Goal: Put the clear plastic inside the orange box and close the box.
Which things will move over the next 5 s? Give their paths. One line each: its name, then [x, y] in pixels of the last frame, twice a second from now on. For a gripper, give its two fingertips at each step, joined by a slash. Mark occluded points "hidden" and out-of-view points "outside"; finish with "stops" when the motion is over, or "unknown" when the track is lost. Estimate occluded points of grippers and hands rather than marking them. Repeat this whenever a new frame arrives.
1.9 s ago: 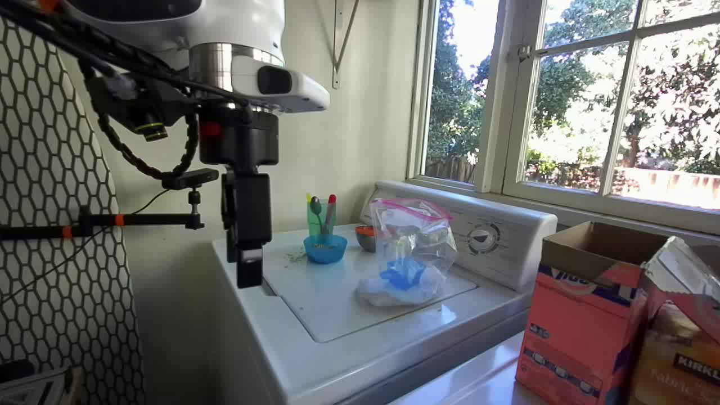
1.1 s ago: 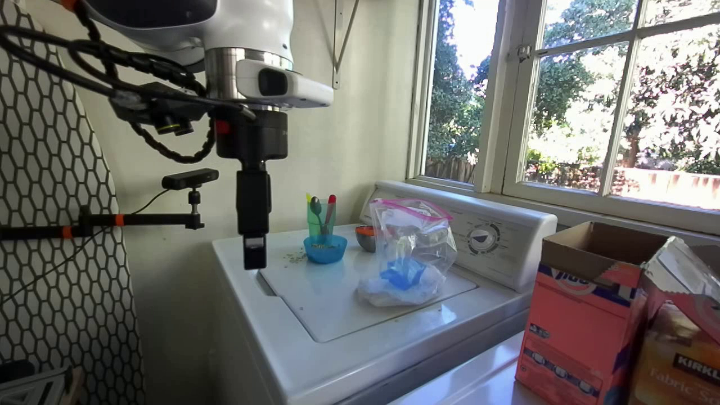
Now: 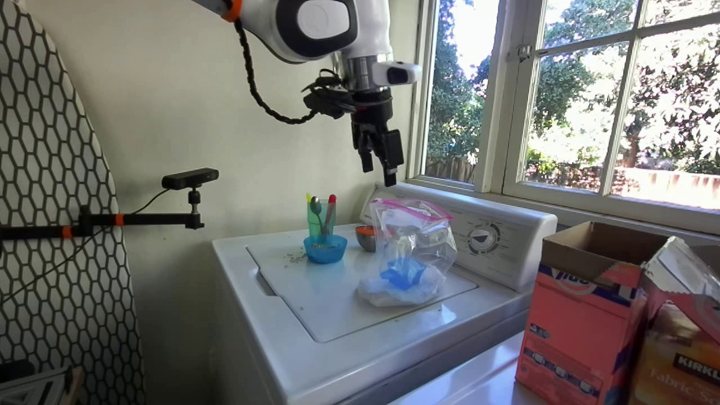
clear plastic zip bag: [407, 254] [407, 254] [407, 254] [407, 254] [407, 254] [407, 254] [407, 255] [409, 251] [411, 247] [409, 226] [407, 204]
gripper: [388, 186]/[367, 173] [418, 205]/[393, 191] [407, 219]/[386, 202] [389, 223]/[371, 203] [396, 224]/[378, 204] [406, 224]/[386, 205] [421, 232]/[409, 221] [421, 226]/[420, 225] [424, 214]/[424, 214] [418, 164]/[418, 164] [412, 148]/[411, 148]

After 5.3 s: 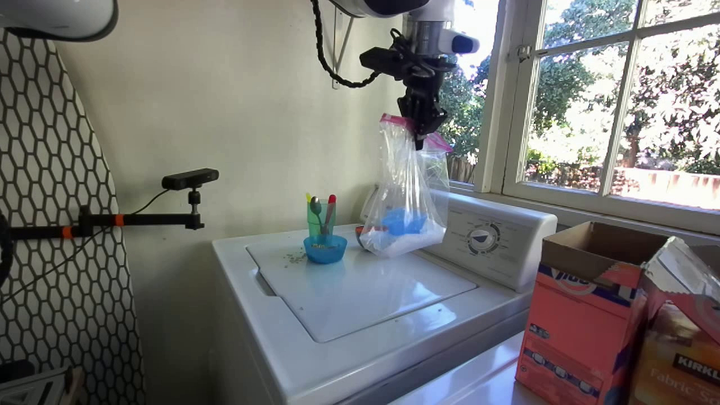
clear plastic zip bag: [406, 190] [450, 166] [494, 143] [507, 129] [517, 123] [539, 154] [545, 151] [567, 141] [595, 130] [623, 118] [648, 129]
gripper: [415, 150]/[414, 150] [462, 126]/[461, 126] [508, 95]/[507, 95] [526, 63]/[525, 64] [528, 68]/[527, 69] [552, 91]/[551, 91] [565, 85]/[563, 85] [567, 59]/[566, 59] [620, 25]/[618, 26] [660, 28]/[658, 29] [681, 43]/[679, 44]

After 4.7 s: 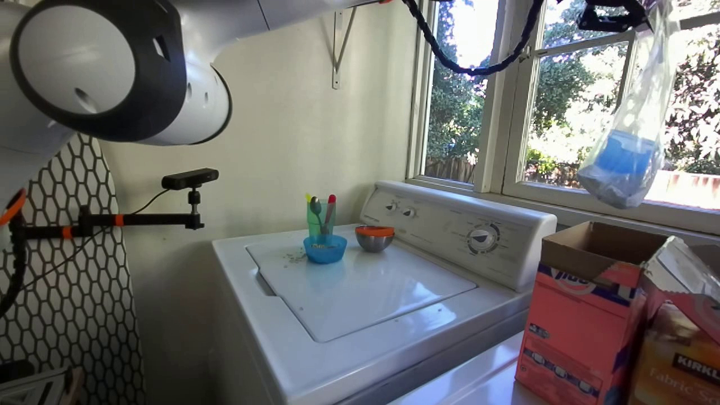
clear plastic zip bag: [632, 118] [655, 134] [665, 152] [643, 153] [620, 154] [604, 155] [600, 150] [601, 145] [605, 155] [607, 165] [608, 174]
gripper: [670, 33]/[668, 34] [685, 48]/[684, 49] [687, 72]/[686, 72] [678, 83]/[677, 83] [648, 79]/[647, 80] [640, 87]/[638, 88] [629, 75]/[627, 76] [635, 70]/[633, 70] [635, 85]/[633, 85] [634, 91]/[633, 91] [634, 106]/[633, 106]

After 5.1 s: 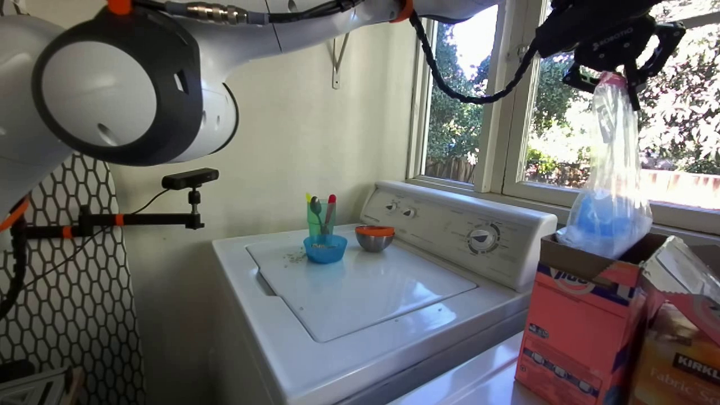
clear plastic zip bag: [609, 175] [623, 196] [636, 192] [637, 170] [605, 222] [585, 258] [580, 276] [575, 294] stops
orange Tide box: [592, 320] [592, 320] [593, 320] [595, 322] [590, 322] [585, 323] [582, 324] stops
gripper: [636, 108]/[635, 109] [670, 129]/[668, 130] [684, 120]/[682, 121] [677, 94]/[675, 95] [614, 156]/[613, 156] [602, 217]/[600, 218] [578, 267]/[577, 267] [588, 276]/[567, 273] [663, 160]/[587, 170] outside/[637, 140] outside/[641, 160]

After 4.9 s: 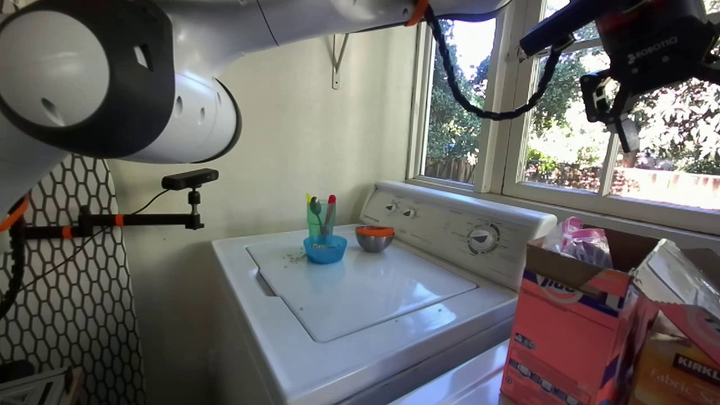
gripper: outside/[637, 150] outside/[712, 127] outside/[711, 34] outside/[668, 41] outside/[670, 42] outside/[646, 63] [692, 137]/[563, 123] [686, 293]/[562, 229] [649, 313]/[551, 242] [651, 338]/[580, 255] [697, 339]/[638, 260]

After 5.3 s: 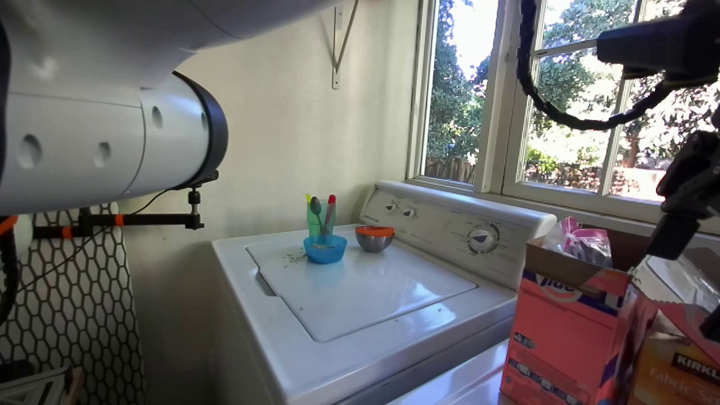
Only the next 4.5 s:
gripper: [719, 337]/[660, 258] outside/[688, 284] [705, 390]/[650, 297] outside/[667, 278] [702, 344]/[643, 256] outside/[668, 286] [697, 388]/[657, 291] [707, 390]/[682, 294] outside/[686, 266] outside

